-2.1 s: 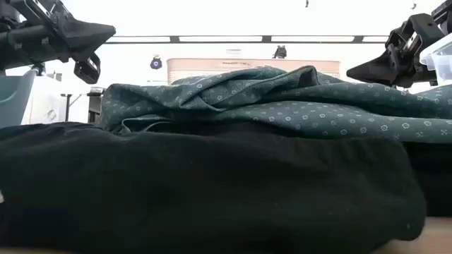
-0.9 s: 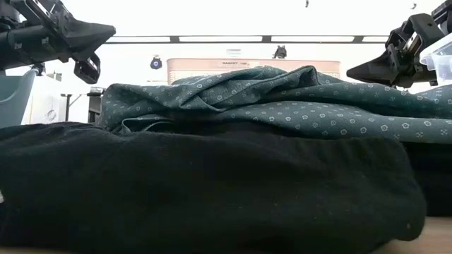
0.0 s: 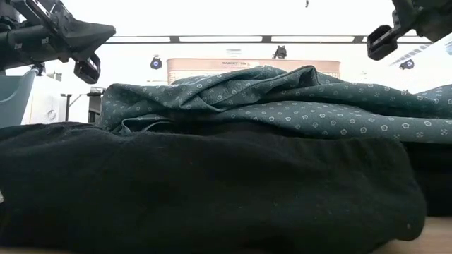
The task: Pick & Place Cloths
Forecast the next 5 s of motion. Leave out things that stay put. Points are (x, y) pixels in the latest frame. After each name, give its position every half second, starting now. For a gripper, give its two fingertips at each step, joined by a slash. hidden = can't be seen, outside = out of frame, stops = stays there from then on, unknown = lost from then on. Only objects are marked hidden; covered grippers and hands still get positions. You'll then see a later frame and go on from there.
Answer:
teal patterned garment: (279, 107) (279, 107) (279, 109) (279, 107) (277, 90) (276, 73) (263, 49) (252, 24) (269, 22) (272, 42) hidden
robot's left gripper: (114, 28)/(114, 27) (114, 28)/(114, 27) (114, 28)/(114, 27) (114, 29)/(114, 28) (115, 29)/(114, 28) (115, 33)/(115, 33) (116, 38)/(116, 37) stops
robot's right gripper: outside outside (284, 42)/(270, 52) (278, 128)/(261, 121) (263, 93)/(261, 93) outside outside outside outside outside (252, 61)/(252, 61)

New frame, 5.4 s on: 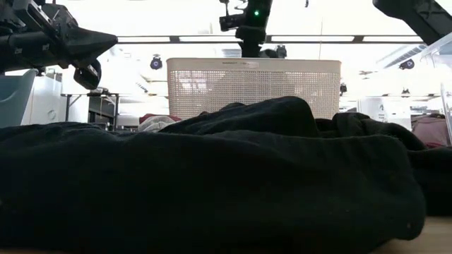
robot's right gripper: (245, 71)/(245, 70) (251, 45)/(255, 47) outside/(241, 5) outside/(273, 0) (374, 58)/(319, 79) (443, 8)/(365, 42) outside (354, 20)/(339, 30) (353, 32)/(343, 39) (329, 74)/(322, 76) (318, 124)/(309, 113)

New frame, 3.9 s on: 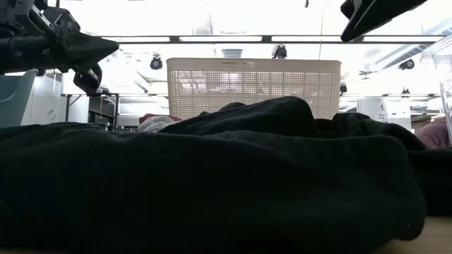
robot's right gripper: (357, 31)/(345, 39) (331, 58)/(325, 61) (319, 115)/(308, 107) (318, 155)/(311, 140) (321, 175)/(314, 159) (319, 164)/(318, 163) (310, 113)/(310, 113) (318, 34)/(318, 34) outside outside outside

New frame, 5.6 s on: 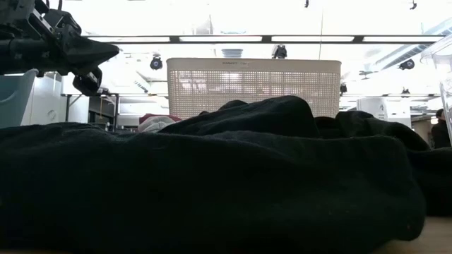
robot's right gripper: outside outside outside outside outside (315, 47)/(306, 47) (294, 89)/(290, 85) (289, 121)/(288, 117) (283, 156)/(289, 149) (285, 170)/(288, 166) (288, 164)/(288, 164)

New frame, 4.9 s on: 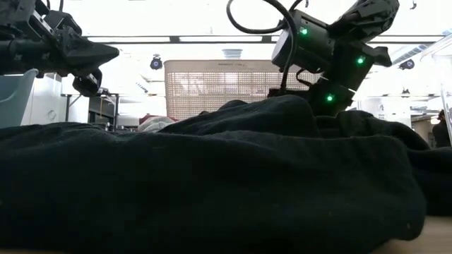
robot's right gripper: (288, 168)/(288, 168) (286, 115)/(286, 115) (325, 10)/(325, 10) outside outside outside outside outside outside outside outside

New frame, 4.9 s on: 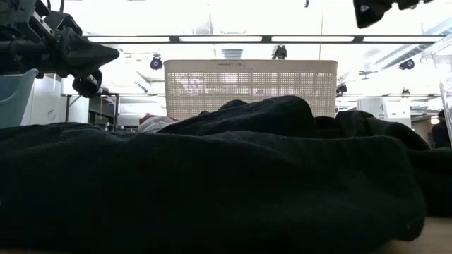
robot's left gripper: (117, 52)/(117, 51) (117, 53)/(117, 52) (117, 52)/(117, 52) (117, 52)/(117, 51) (117, 53)/(117, 52) (117, 52)/(117, 51) (117, 53)/(117, 52) (116, 22)/(115, 21) (131, 7)/(131, 7) (151, 43)/(151, 43) (171, 54)/(171, 53)
robot's right gripper: outside outside (377, 18)/(377, 18) (374, 42)/(374, 42) (358, 62)/(358, 62) stops

